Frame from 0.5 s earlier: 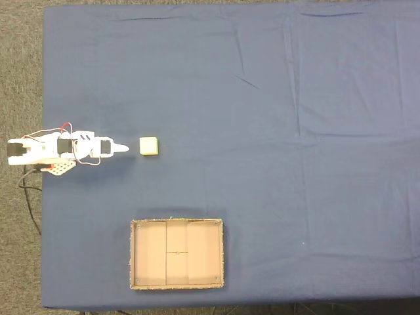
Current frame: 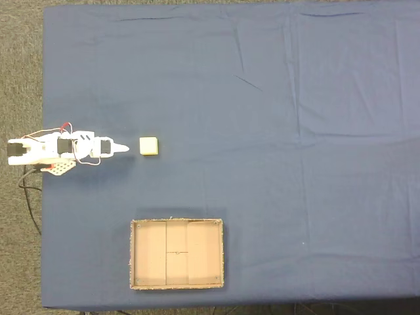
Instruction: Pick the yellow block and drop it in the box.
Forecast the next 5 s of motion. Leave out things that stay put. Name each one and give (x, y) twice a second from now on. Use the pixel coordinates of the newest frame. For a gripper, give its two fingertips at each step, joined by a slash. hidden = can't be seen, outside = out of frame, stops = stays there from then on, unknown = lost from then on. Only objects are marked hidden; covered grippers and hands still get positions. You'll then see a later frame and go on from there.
yellow block: (149, 146) (150, 146) (150, 146) (150, 148) (160, 206) (170, 269) (178, 272) stops
gripper: (128, 150)/(128, 150) (127, 154)/(146, 147) (143, 153)/(159, 150) (144, 143)/(155, 140) (153, 215)/(161, 215) (166, 259)/(176, 262) (159, 218)/(163, 218) (130, 155)/(130, 155) (128, 151)/(128, 151) stops

